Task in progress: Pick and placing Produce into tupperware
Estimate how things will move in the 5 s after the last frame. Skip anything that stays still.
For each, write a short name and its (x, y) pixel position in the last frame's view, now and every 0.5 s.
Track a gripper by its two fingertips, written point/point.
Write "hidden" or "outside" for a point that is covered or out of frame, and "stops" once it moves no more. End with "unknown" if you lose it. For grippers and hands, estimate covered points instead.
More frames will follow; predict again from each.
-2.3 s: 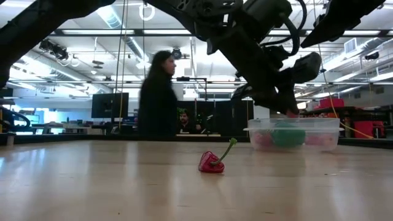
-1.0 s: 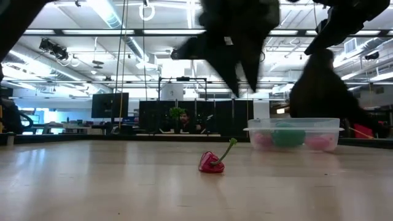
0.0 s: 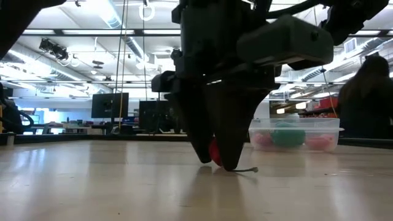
red chili pepper with green stem: (220, 155) (232, 152) (232, 152) (247, 151) (244, 152) (240, 153) (242, 153) (244, 153) (245, 153) (260, 138) (278, 118)
robot's left gripper: (208, 164)/(232, 170) (222, 164)/(223, 165) (222, 162)/(227, 164) (218, 156)/(240, 165) (226, 151)/(244, 157) (231, 138)/(249, 142) (235, 150)/(254, 156) (234, 155)/(250, 161) (241, 158)/(242, 158) (242, 149)/(242, 149) (270, 118)/(270, 118)

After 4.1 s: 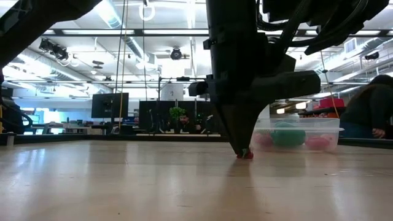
red chili pepper with green stem: (245, 153) (263, 134) (282, 114) (293, 102) hidden hidden hidden hidden hidden hidden hidden
robot's left gripper: (241, 158)/(242, 158) (244, 140)/(244, 140) (281, 110)/(281, 110) (305, 98)/(306, 98) (299, 113)/(310, 111) (243, 69)/(252, 66) outside outside (86, 1)/(87, 0) (112, 32)/(112, 29) (109, 40)/(108, 37)
robot's right gripper: (309, 50)/(306, 54) (309, 50)/(305, 54) (309, 50)/(305, 53) (309, 50)/(305, 53) (309, 50)/(305, 53) (309, 50)/(306, 53) (329, 36)/(327, 41) (341, 64)/(341, 68) (338, 54)/(336, 60) outside/(318, 5) (325, 16)/(318, 26)

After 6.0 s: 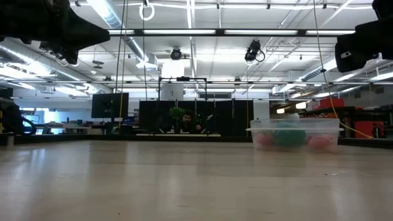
robot's left gripper: (110, 34)/(109, 31) (107, 63)/(106, 60) (105, 71)/(105, 69) (101, 52)/(99, 49) (98, 32)/(96, 28) (92, 24)/(90, 20) (72, 22)/(67, 18) (70, 39)/(65, 35) (71, 35)/(66, 31) (72, 34)/(68, 31) (77, 31)/(72, 28)

